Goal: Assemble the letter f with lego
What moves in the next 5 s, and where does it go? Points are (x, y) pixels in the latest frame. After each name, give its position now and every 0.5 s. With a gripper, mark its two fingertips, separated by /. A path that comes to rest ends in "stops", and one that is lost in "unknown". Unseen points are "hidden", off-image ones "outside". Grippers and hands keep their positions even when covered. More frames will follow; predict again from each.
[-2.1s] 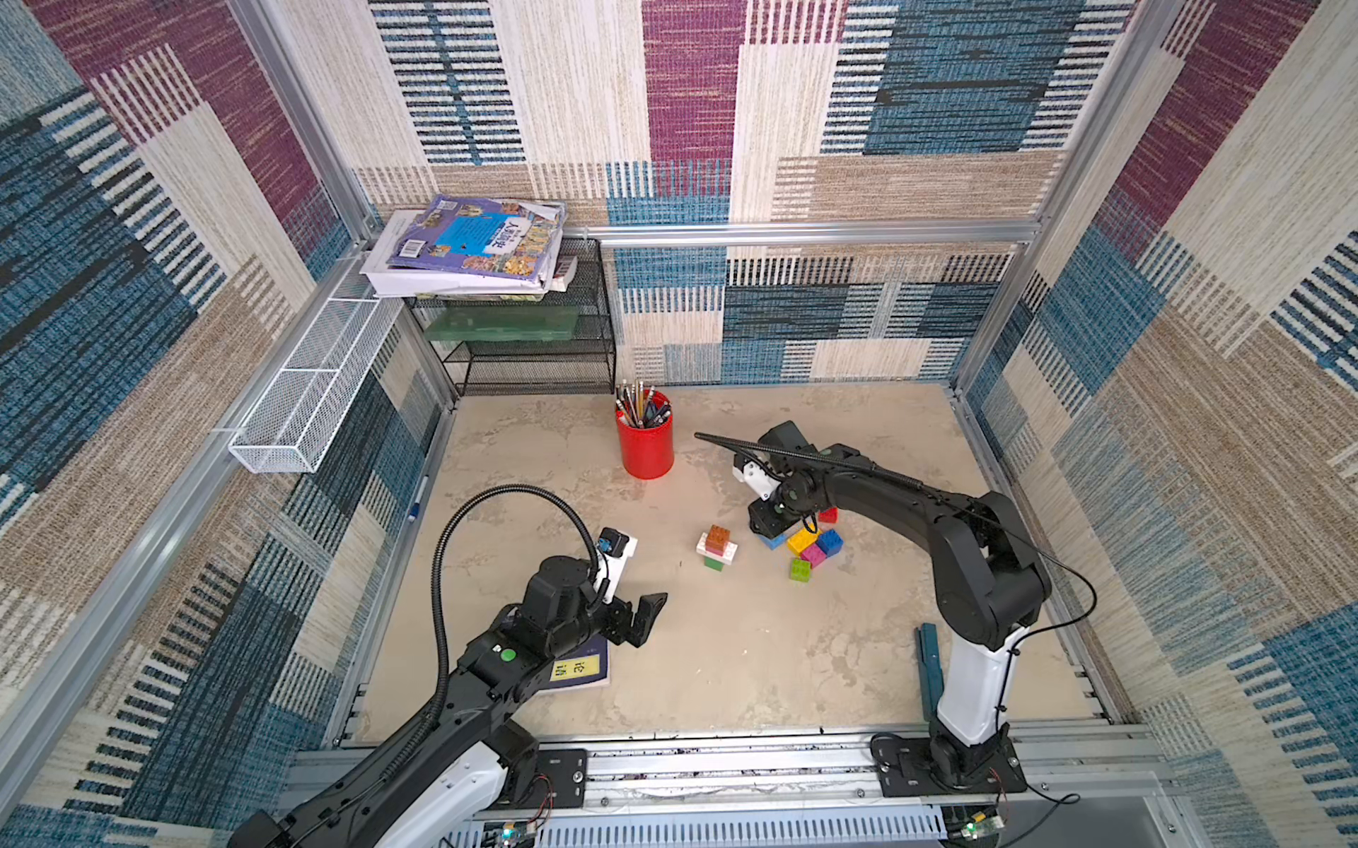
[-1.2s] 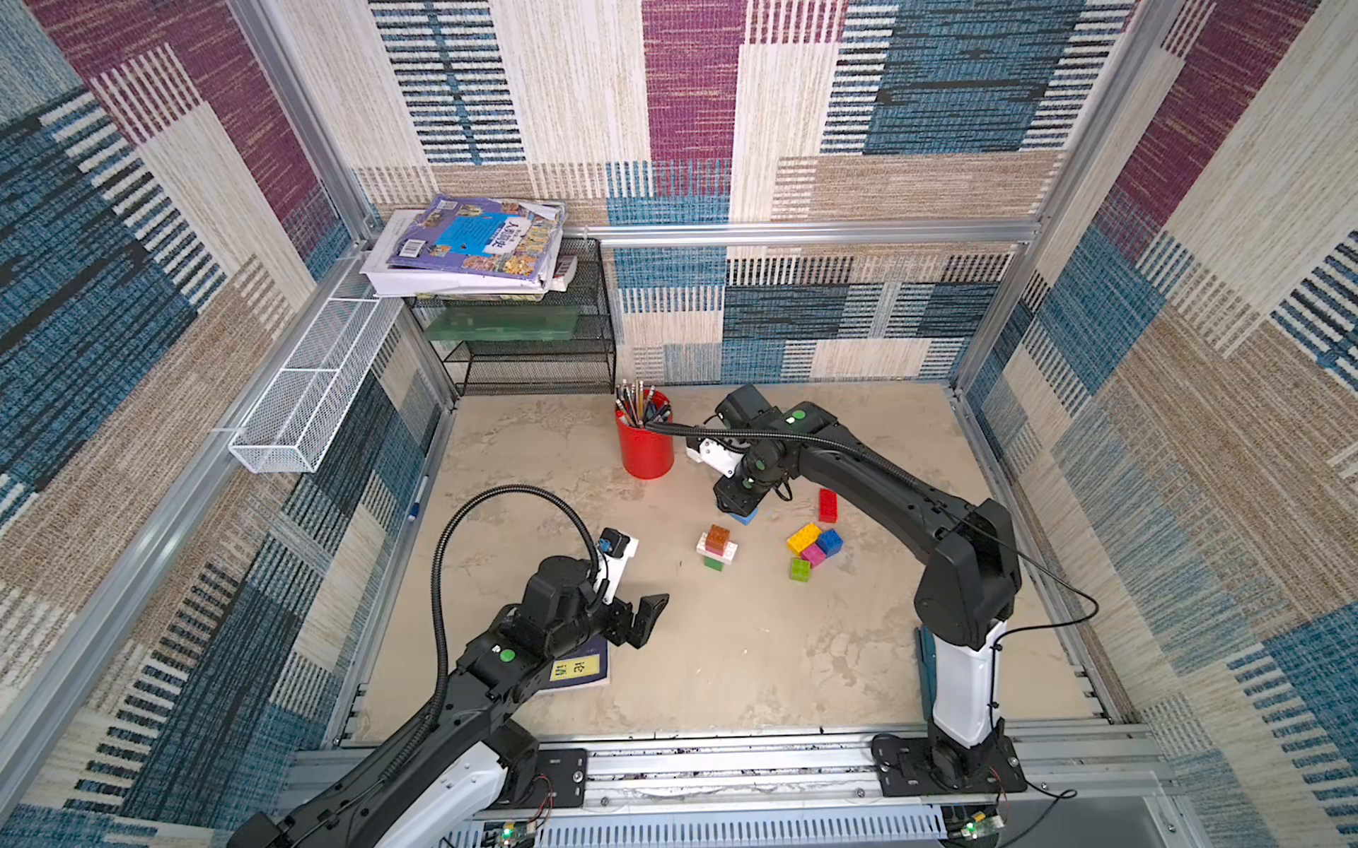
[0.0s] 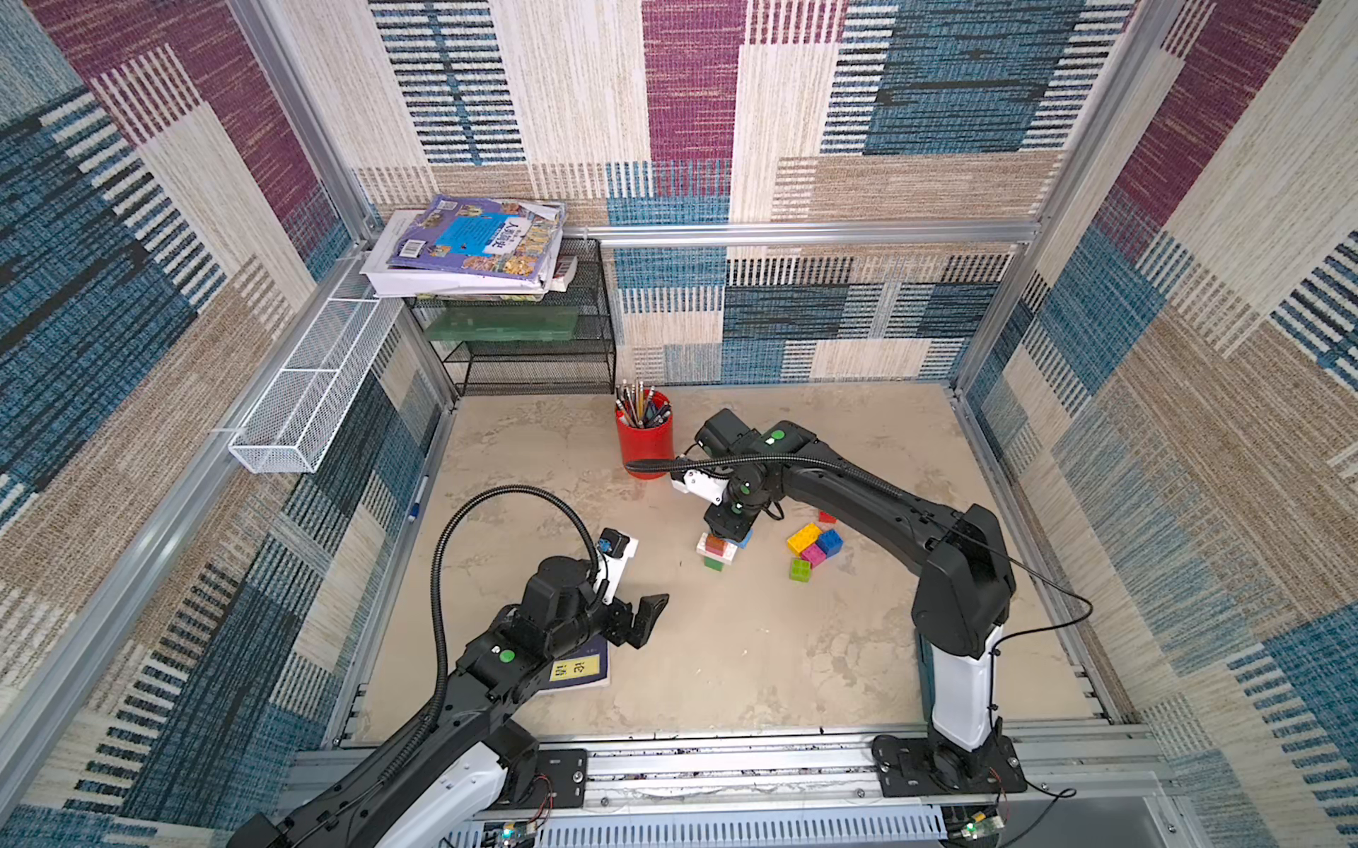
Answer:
light blue lego brick: (736, 534) (735, 536) (734, 536) (732, 536) (730, 533) (734, 535) (740, 538) (738, 538) (734, 536) (739, 522) (744, 506)
green, white, pink and orange lego stack: (717, 549) (717, 549) (717, 549) (717, 549) (717, 549) (720, 550) (724, 552) (724, 553) (717, 547) (724, 538) (729, 525)
robot's right gripper: (716, 534)/(725, 519) (714, 537)/(723, 522) (713, 538)/(722, 522) (714, 538)/(722, 523) (710, 540)/(719, 525) (718, 539)/(727, 524) (720, 544)/(729, 529) (721, 547)/(729, 532) (715, 545)/(724, 530) (705, 535)/(714, 521) (727, 507)/(738, 496)

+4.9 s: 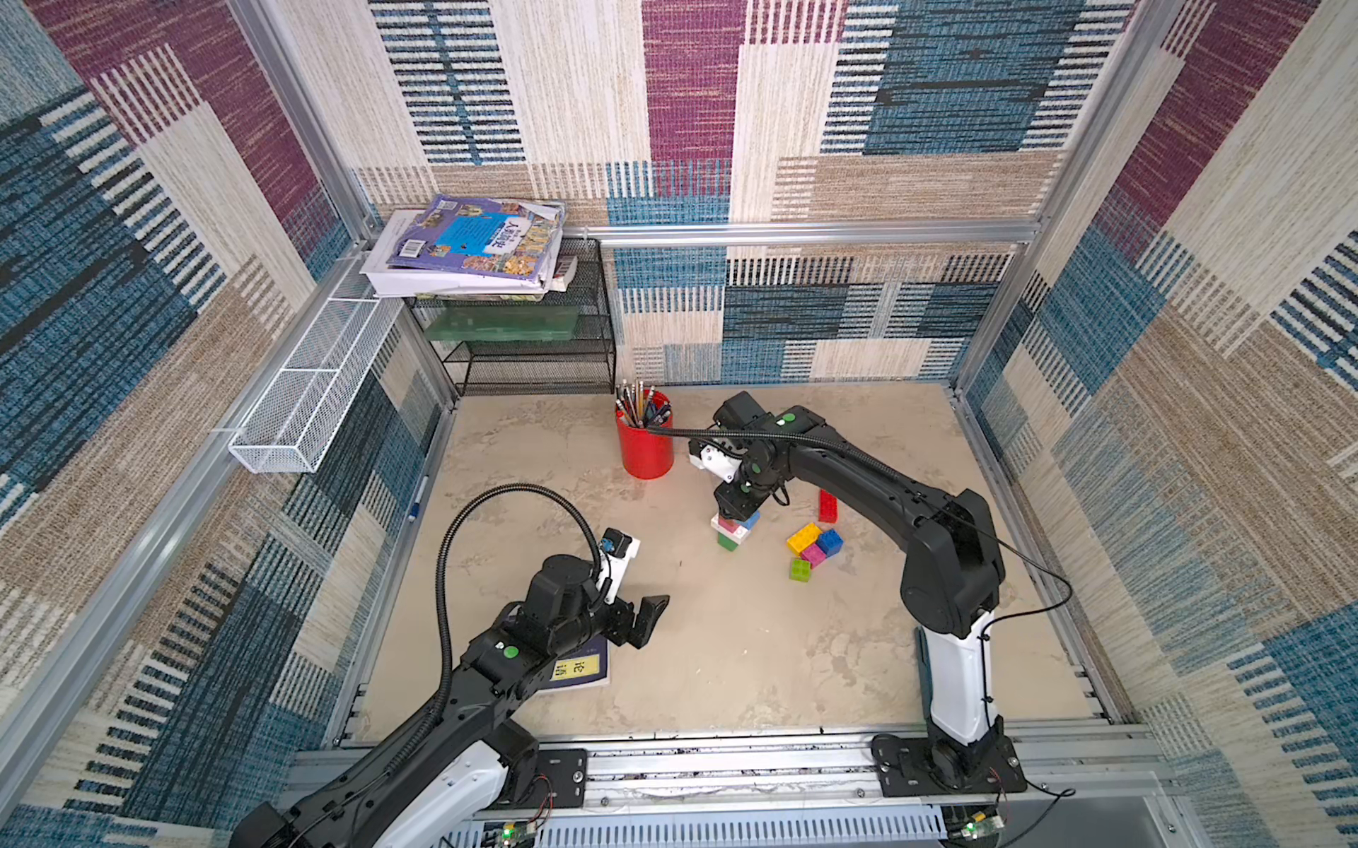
light blue lego brick: (743, 511) (751, 489) (750, 484) (746, 491) (749, 496) (749, 496) (749, 501) (746, 504) stops
green, white, pink and orange lego stack: (730, 530) (727, 503) (721, 495) (715, 502) (715, 507) stops
robot's right gripper: (724, 514)/(735, 502) (736, 479)/(749, 473) (733, 477)/(743, 475) (732, 484)/(740, 484) (733, 488)/(740, 489) (732, 487)/(740, 488) (731, 493)/(740, 496) (730, 495)/(740, 498) (738, 486)/(750, 490) (754, 493)/(763, 495) (752, 517)/(758, 517)

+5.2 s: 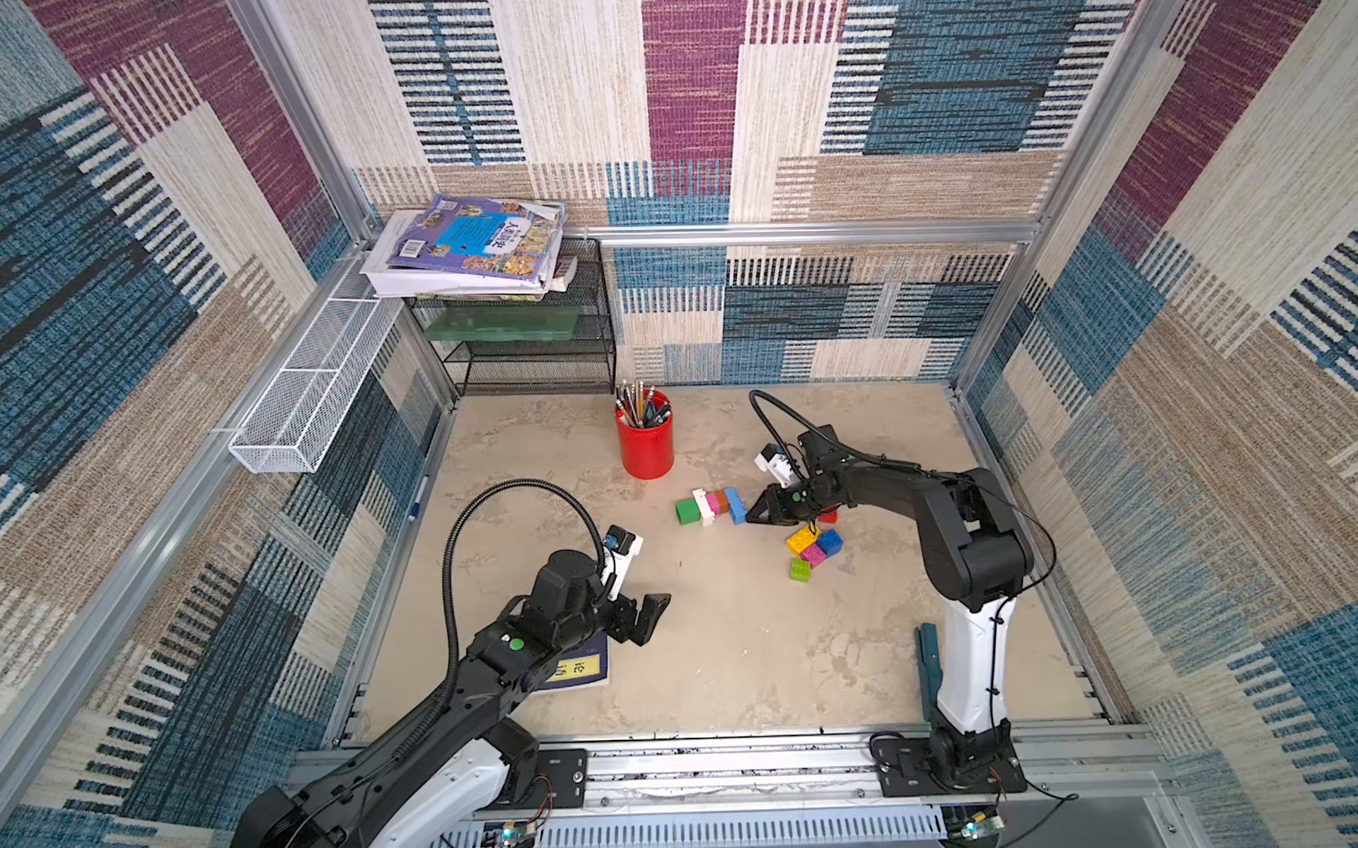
light blue lego brick: (734, 505) (726, 495) (719, 486) (711, 477) stops
robot's left gripper: (623, 571)/(669, 599) (622, 571)/(669, 598) (623, 571)/(669, 599) (623, 571)/(669, 599) (623, 570)/(670, 598) (633, 547)/(680, 574) (638, 549)/(685, 573) (633, 558)/(680, 580) stops
robot's right gripper: (746, 518)/(752, 518) (739, 529)/(744, 529) (726, 520)/(730, 520) (717, 493)/(722, 492) (728, 482)/(739, 480) (775, 504)/(800, 499) (814, 528)/(846, 523) (816, 537)/(844, 533) (819, 542)/(841, 539) (828, 527)/(845, 524) (772, 527)/(786, 518)

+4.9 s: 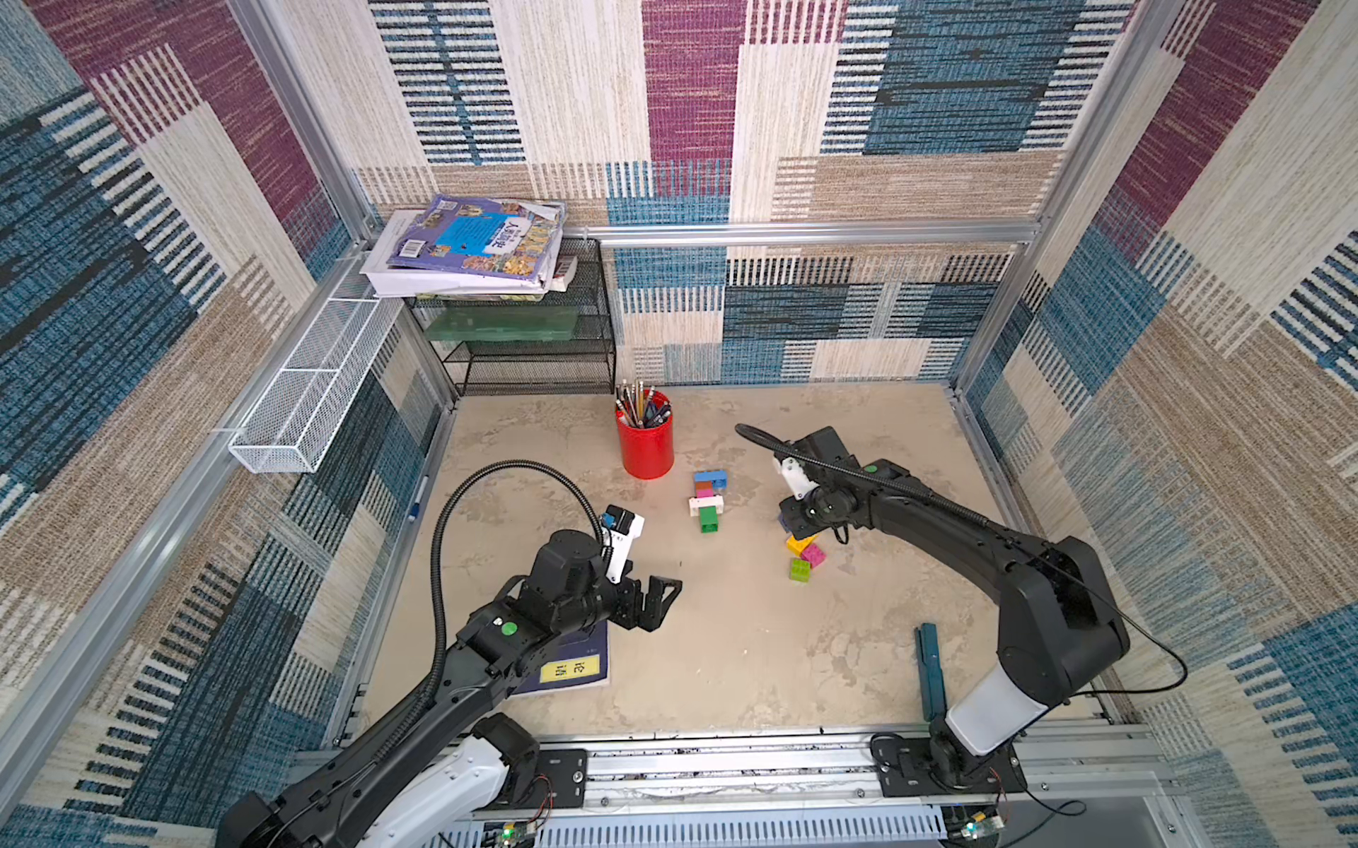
red lego brick: hidden hidden hidden hidden (828, 507) (828, 507) (830, 507) (820, 504) (786, 497) hidden hidden
robot's left gripper: (633, 566)/(681, 586) (609, 566)/(661, 584) (606, 569)/(658, 586) (607, 570)/(659, 587) (611, 571)/(662, 589) (614, 573)/(664, 591) (614, 575)/(664, 593) (613, 575)/(664, 593) (621, 564)/(670, 584) (614, 575)/(663, 600) (600, 586)/(650, 608)
robot's right gripper: (786, 520)/(801, 513) (731, 564)/(740, 550) (722, 575)/(732, 557) (730, 547)/(748, 526) (792, 497)/(822, 490) (811, 499)/(839, 496) (820, 501)/(840, 499) (822, 503)/(838, 501) (773, 488)/(789, 482) (726, 513)/(739, 501) (710, 551)/(720, 537)

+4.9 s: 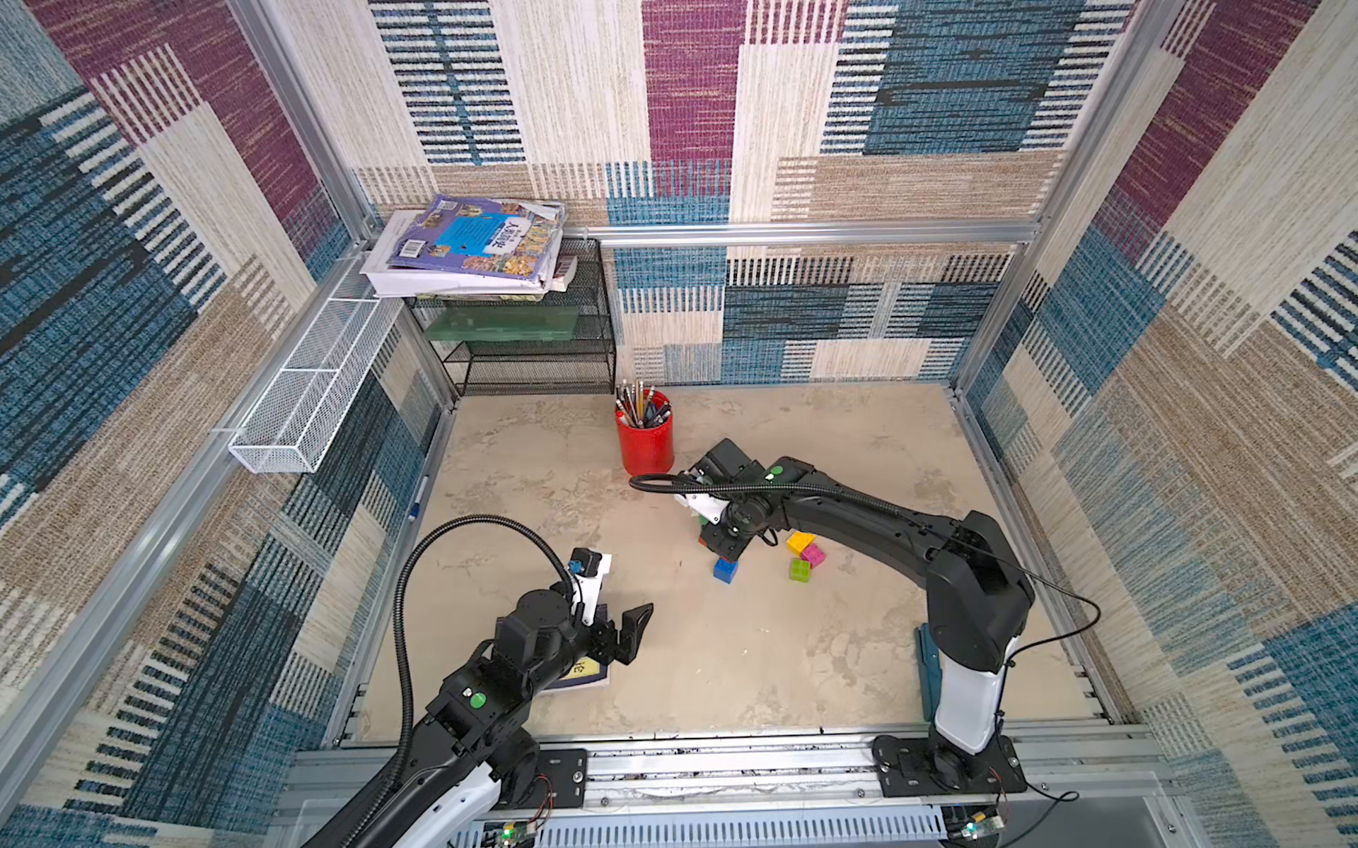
robot's right gripper: (711, 546)/(721, 532) (718, 565)/(727, 550) (717, 562)/(726, 547) (718, 562)/(726, 547) (716, 565)/(724, 550) (720, 566)/(729, 550) stops

